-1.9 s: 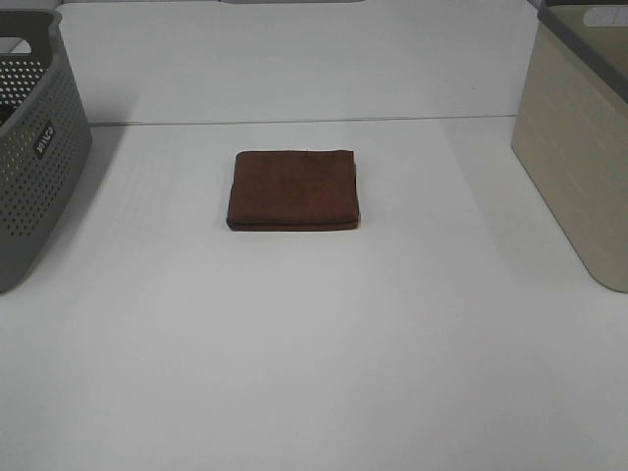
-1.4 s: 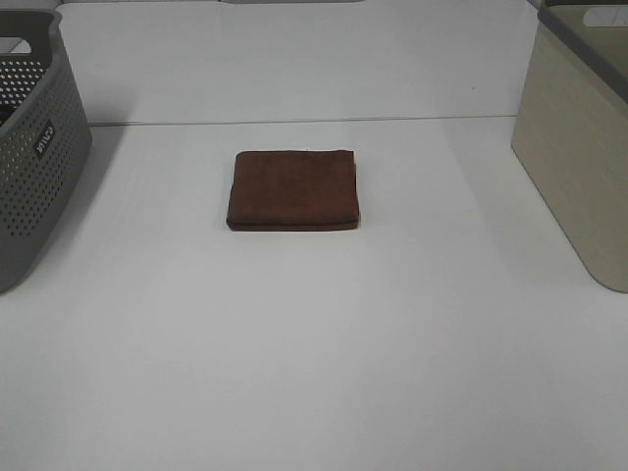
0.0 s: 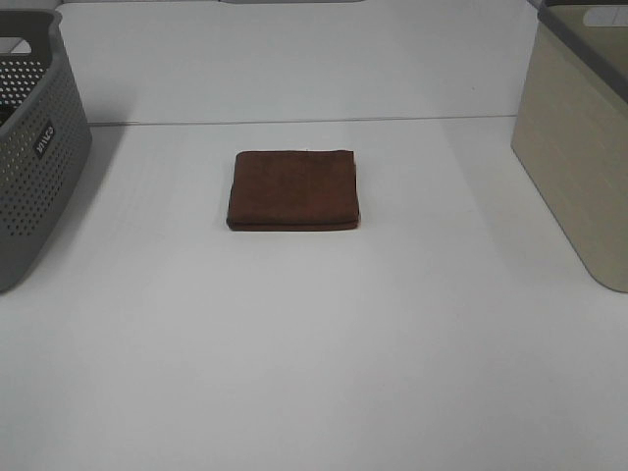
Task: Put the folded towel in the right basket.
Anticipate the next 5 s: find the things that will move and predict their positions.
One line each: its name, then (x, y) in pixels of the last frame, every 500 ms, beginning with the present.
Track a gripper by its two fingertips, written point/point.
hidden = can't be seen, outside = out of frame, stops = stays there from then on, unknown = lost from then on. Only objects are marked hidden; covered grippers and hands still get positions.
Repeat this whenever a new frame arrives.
black robot gripper: outside outside outside outside outside (615, 80)/(626, 80) (504, 80)/(535, 79) (386, 80)/(435, 78) (330, 147)/(375, 155) (331, 190)/(370, 198) (329, 188)/(365, 198)

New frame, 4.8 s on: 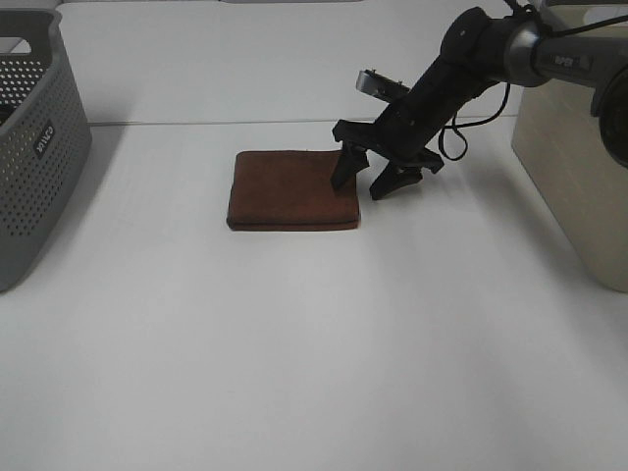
folded brown towel: (293, 190) (291, 191) (289, 190) (368, 88) (497, 22) (592, 4) hidden hidden hidden hidden hidden
black robot gripper: (336, 188)/(374, 198) (321, 188)/(352, 198) (330, 192)/(336, 191) (375, 64)/(380, 61) outside outside outside outside outside outside outside

